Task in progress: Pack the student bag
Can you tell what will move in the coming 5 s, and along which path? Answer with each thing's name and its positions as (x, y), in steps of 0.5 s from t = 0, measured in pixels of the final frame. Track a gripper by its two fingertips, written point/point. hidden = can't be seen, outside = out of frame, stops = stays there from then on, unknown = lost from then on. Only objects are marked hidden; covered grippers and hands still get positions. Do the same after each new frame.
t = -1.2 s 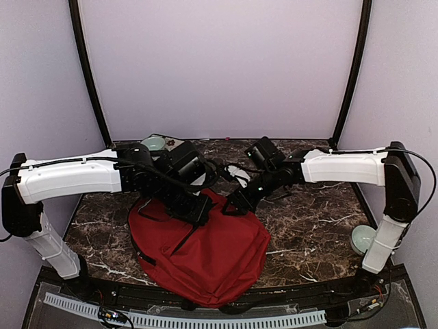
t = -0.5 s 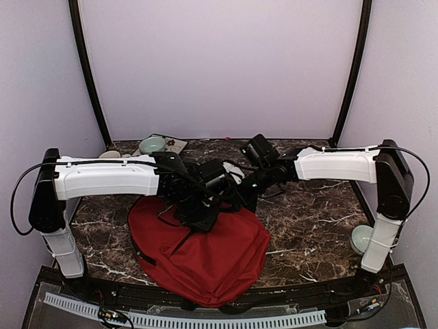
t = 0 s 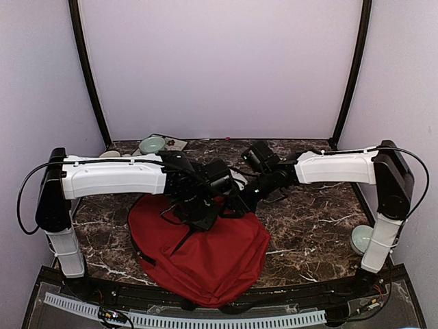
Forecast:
red backpack: (198, 245) (198, 245) (198, 245) (198, 245) (197, 245) (197, 244) (199, 241) (203, 235) (206, 230) stops
robot's left gripper: (199, 224)/(206, 228) (205, 228)/(208, 229) (205, 226)/(205, 226) (203, 222)/(203, 222) (204, 222)/(204, 222) (201, 222)/(201, 222) (194, 223)/(194, 223) (194, 230)/(194, 230) (179, 251)/(179, 251) (172, 255)/(172, 255) (167, 243)/(175, 245)
robot's right gripper: (222, 215)/(229, 208) (227, 221)/(235, 214) (226, 216)/(233, 210) (219, 209)/(227, 203) (213, 208)/(217, 206) (213, 206)/(213, 206) (217, 198)/(217, 198) (223, 194)/(223, 194) (230, 188)/(230, 188) (230, 188)/(230, 188) (226, 182)/(234, 181)

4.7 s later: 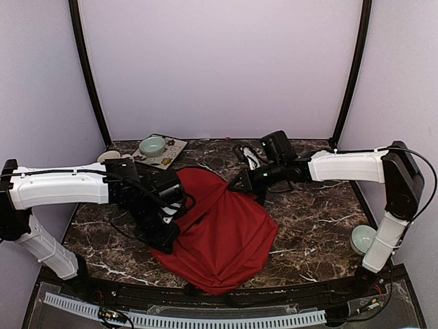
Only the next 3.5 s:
robot's left gripper: (170, 253)/(171, 253) (161, 230)/(178, 237) (129, 182)/(157, 191) (99, 175)/(125, 178) (96, 191)/(119, 191) (97, 177)/(119, 177) stops
robot's right gripper: (230, 187)/(230, 187) (228, 167)/(243, 164) (280, 138)/(305, 137) (323, 162)/(350, 166) (334, 187)/(359, 190) (332, 171)/(356, 174) stops

